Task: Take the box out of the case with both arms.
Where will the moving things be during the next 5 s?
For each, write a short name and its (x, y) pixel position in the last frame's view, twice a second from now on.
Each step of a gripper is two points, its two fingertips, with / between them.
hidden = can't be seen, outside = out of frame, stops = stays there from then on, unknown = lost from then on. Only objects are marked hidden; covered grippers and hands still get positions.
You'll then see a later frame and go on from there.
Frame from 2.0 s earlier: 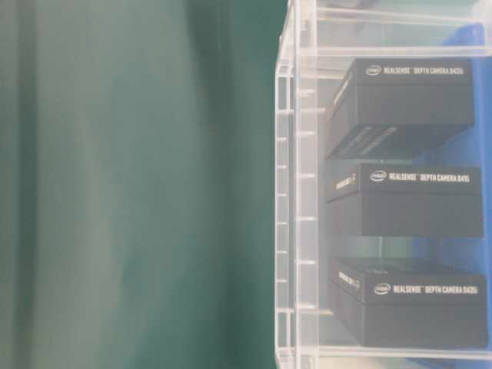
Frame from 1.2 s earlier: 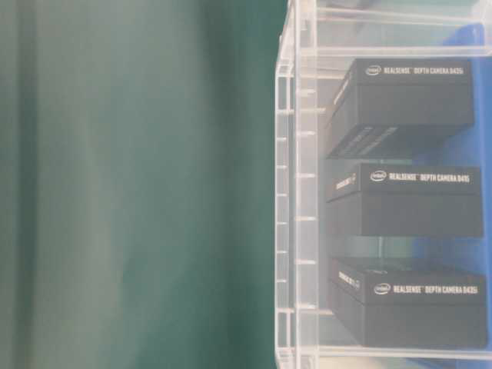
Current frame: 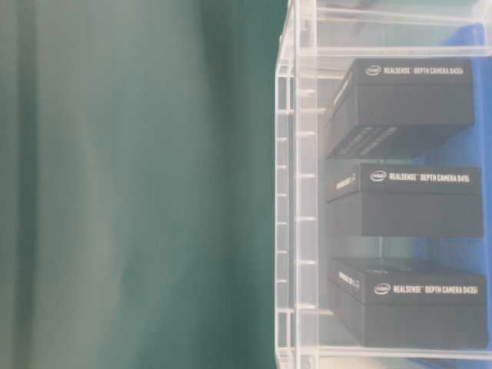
left gripper: outside outside (168, 311)/(176, 367) (177, 277)/(186, 341) (185, 249)/(194, 318) (185, 249)/(194, 318) (185, 249)/(194, 318) (185, 249)/(194, 318) (185, 249)/(194, 318) (201, 255)/(208, 325) (266, 264)/(270, 335)
right gripper: outside (206, 5)/(215, 0) (211, 102)/(220, 36) (215, 127)/(225, 62) (218, 147)/(228, 82) (218, 147)/(228, 82) (218, 148)/(228, 83) (218, 148)/(228, 83) (217, 149)/(228, 84) (221, 150)/(232, 85) (275, 149)/(280, 83)

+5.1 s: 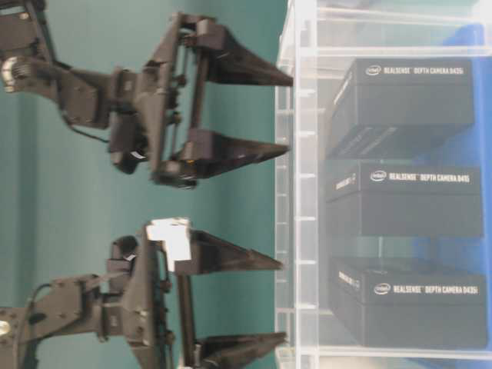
black RealSense D435i box: (400, 108) (400, 109) (400, 118) (401, 121) (400, 114) (400, 112) (370, 114) (288, 109) (195, 103) (143, 105) (135, 102)
black RealSense D435i box: (405, 301) (405, 301) (405, 299) (405, 298) (405, 301) (405, 304) (378, 305) (295, 300) (186, 299) (123, 302) (119, 299)
left gripper: (282, 266)/(285, 337) (336, 266)/(340, 337) (353, 259)/(357, 330) (355, 257)/(360, 327) (356, 267)/(359, 329) (355, 271)/(357, 331) (332, 270)/(331, 333) (251, 262)/(251, 330) (146, 264)/(151, 331) (82, 267)/(89, 334) (78, 264)/(84, 332)
right gripper: (288, 148)/(293, 82) (335, 152)/(341, 87) (347, 158)/(355, 93) (350, 160)/(359, 95) (352, 148)/(359, 84) (353, 145)/(358, 82) (329, 149)/(335, 85) (254, 143)/(261, 81) (162, 135)/(173, 73) (108, 134)/(122, 73) (101, 132)/(115, 71)

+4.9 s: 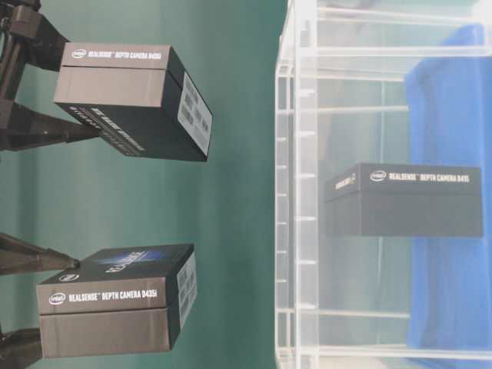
black RealSense D435i box: (135, 102) (135, 102) (135, 103) (134, 103) (131, 100) (107, 71) (88, 45) (87, 29) (85, 24) (85, 24) (92, 25)
black RealSense D435i box: (119, 299) (119, 300) (119, 299) (119, 299) (117, 299) (94, 322) (77, 343) (77, 363) (82, 367) (88, 367) (95, 367)
right gripper: (101, 132)/(115, 71) (101, 132)/(114, 71) (100, 133)/(114, 71) (99, 133)/(113, 71) (94, 132)/(108, 67) (55, 110)/(71, 28) (26, 94)/(43, 0) outside outside outside (6, 60)/(27, 0)

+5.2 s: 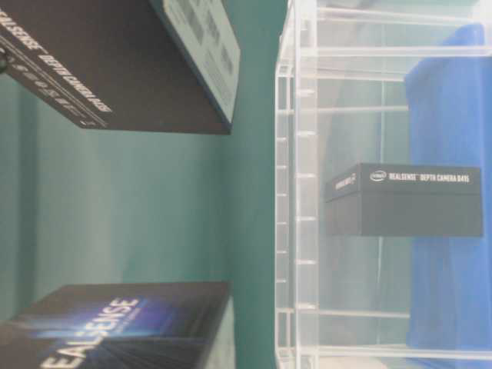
black RealSense D435i box: (100, 27) (211, 12) (389, 31) (484, 49) (490, 64) (490, 79) (490, 86) stops
black RealSense D435i box: (101, 367) (311, 367) (436, 367) (490, 367) stops
left gripper: outside (211, 347)/(204, 367) (379, 362)/(373, 367) (481, 367)/(478, 367) (490, 367)/(490, 367) (490, 363)/(490, 367) (464, 360)/(463, 367) (305, 367)/(298, 367) (84, 367)/(77, 367) (83, 367)/(75, 367) outside
right gripper: (6, 60)/(27, 0) (139, 63)/(149, 0) (341, 79)/(349, 0) (467, 91)/(471, 0) (490, 97)/(490, 0) (490, 104)/(490, 0) (458, 100)/(459, 0) (289, 78)/(297, 0) (109, 56)/(116, 0) (104, 55)/(111, 0) outside

